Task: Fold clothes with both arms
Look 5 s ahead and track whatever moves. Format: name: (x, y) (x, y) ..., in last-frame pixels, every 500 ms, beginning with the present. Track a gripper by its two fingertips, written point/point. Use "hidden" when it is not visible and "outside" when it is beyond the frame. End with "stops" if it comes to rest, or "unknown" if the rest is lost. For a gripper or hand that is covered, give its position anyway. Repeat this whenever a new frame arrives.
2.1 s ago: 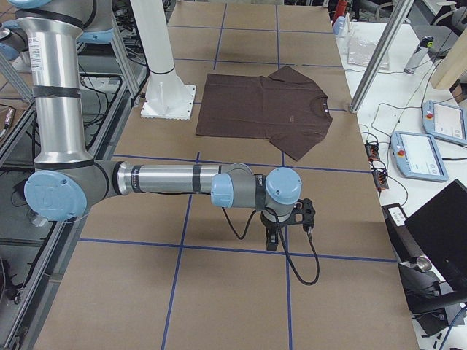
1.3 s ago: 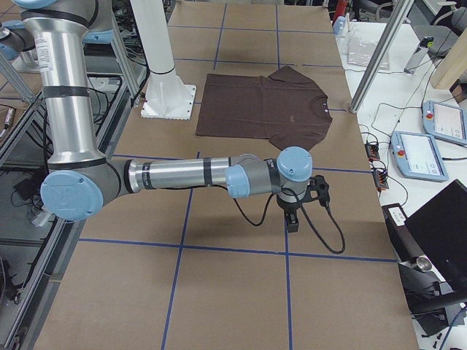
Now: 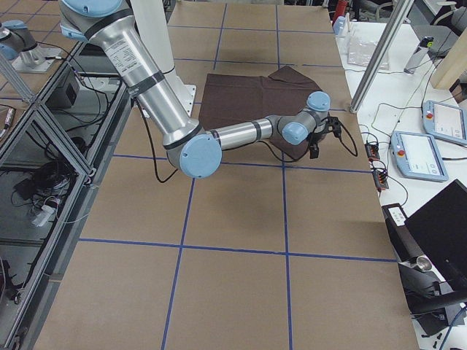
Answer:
robot's left gripper: outside outside outside outside outside outside outside outside/(291, 2) (295, 24)/(296, 29) (288, 50)/(291, 55) (288, 58)/(292, 64)
robot's right gripper: (308, 142)/(311, 158) (298, 147)/(300, 163) (294, 152)/(297, 164) (295, 155)/(296, 161) (298, 149)/(298, 149) (303, 122)/(303, 122) (298, 111)/(298, 111) (295, 105)/(297, 114) (293, 104)/(295, 118) (294, 109)/(295, 124) (294, 109)/(295, 124)

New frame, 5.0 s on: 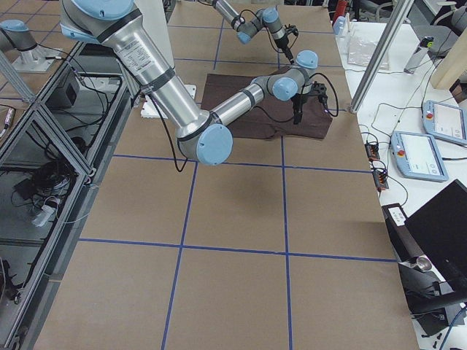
robot's left gripper: (288, 58)/(292, 64) (286, 61)/(290, 68) (285, 63)/(289, 70) (286, 65)/(289, 70) (288, 67)/(288, 68) (294, 70)/(294, 70) (302, 86)/(302, 86) (298, 90)/(301, 93) (283, 76)/(286, 83) (269, 55)/(270, 62) (266, 52)/(266, 59)
robot's right gripper: (294, 109)/(295, 124) (294, 109)/(295, 124) (295, 110)/(295, 125) (295, 111)/(295, 125) (295, 111)/(295, 126) (294, 112)/(295, 127) (294, 113)/(294, 128) (293, 114)/(294, 128) (279, 116)/(277, 131) (230, 119)/(226, 133) (202, 123)/(197, 136)

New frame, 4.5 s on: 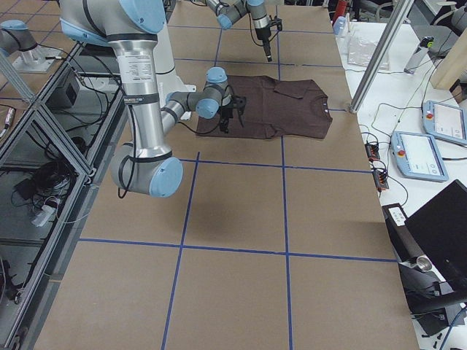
robot's left gripper: (269, 56)/(270, 63) (266, 52)/(266, 59) (266, 51)/(266, 58) (266, 51)/(266, 58) (265, 51)/(266, 58) (266, 51)/(266, 58) (265, 52)/(266, 58) (242, 58)/(246, 63) (214, 66)/(220, 72) (207, 69)/(212, 76) (207, 71)/(212, 78)
robot's right gripper: (234, 119)/(230, 133) (203, 123)/(197, 136) (200, 125)/(194, 138) (201, 125)/(196, 138) (203, 128)/(198, 139) (202, 134)/(201, 136) (202, 134)/(202, 134) (205, 128)/(205, 128) (207, 125)/(206, 125) stops

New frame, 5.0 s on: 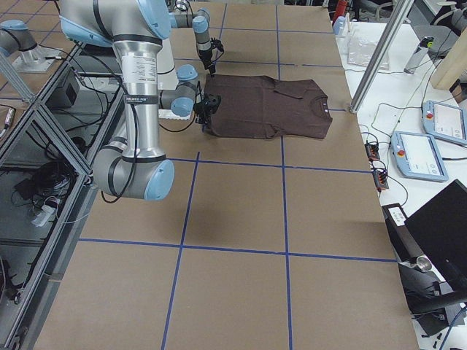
dark brown T-shirt: (264, 107) (262, 106) (260, 105) (258, 104) (260, 105) (263, 107) (269, 108) (274, 108) (276, 108) stops
robot's left gripper: (207, 71)/(212, 78) (208, 75)/(211, 78) (209, 73)/(209, 73) (205, 63)/(206, 63) (204, 60)/(204, 60) (229, 53)/(229, 53) (253, 57)/(253, 57) (274, 65)/(274, 65) (284, 69)/(284, 69) (289, 69)/(289, 69) (291, 69)/(291, 70)
robot's right gripper: (208, 124)/(208, 124) (209, 123)/(209, 123) (209, 123)/(209, 123) (198, 116)/(198, 116) (194, 110)/(194, 111) (225, 109)/(225, 110) (256, 113)/(256, 114) (282, 119)/(282, 119) (301, 124)/(301, 125) (307, 125)/(307, 125) (307, 121)/(307, 121)

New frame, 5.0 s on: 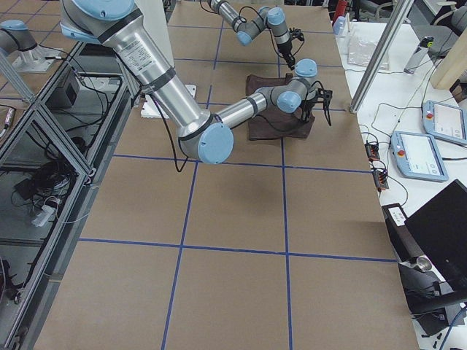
dark brown T-shirt: (279, 108) (279, 108) (279, 108) (279, 108) (271, 113) (258, 121) (246, 129) (237, 131) stops
robot's left gripper: (291, 69)/(292, 70) (288, 64)/(294, 71) (288, 61)/(294, 68) (287, 60)/(294, 67) (287, 60)/(294, 67) (287, 59)/(294, 66) (285, 58)/(291, 64) (260, 65)/(267, 71) (229, 82)/(237, 88) (226, 87)/(234, 93) (228, 92)/(233, 95)
robot's right gripper: (307, 121)/(307, 121) (303, 114)/(300, 126) (269, 122)/(266, 137) (255, 130)/(252, 143) (252, 136)/(251, 139) (239, 143)/(238, 143) (196, 147)/(196, 148) (197, 131)/(195, 140) (226, 110)/(222, 127) (234, 106)/(230, 123) (235, 107)/(231, 124)

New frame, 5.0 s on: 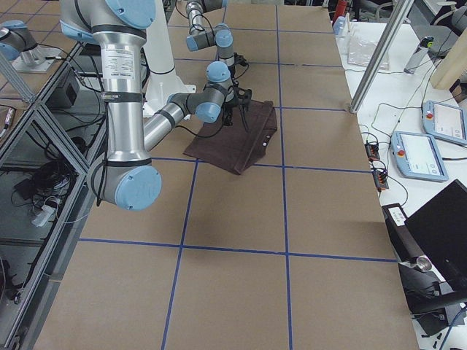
dark brown T-shirt: (234, 132) (243, 124) (252, 116) (263, 111) (271, 110) stops
robot's left gripper: (228, 92)/(233, 95) (235, 92)/(235, 92) (256, 82)/(257, 83) (293, 81)/(293, 81) (309, 88)/(309, 89) (313, 79)/(318, 84) (307, 61)/(312, 68) (294, 48)/(298, 54) (291, 49)/(295, 55) stops
robot's right gripper: (235, 107)/(231, 124) (235, 107)/(231, 124) (235, 107)/(231, 124) (235, 107)/(231, 124) (236, 105)/(232, 122) (241, 105)/(237, 122) (242, 107)/(241, 121) (238, 110)/(238, 121) (230, 115)/(233, 126) (229, 119)/(232, 129) (229, 121)/(231, 131)

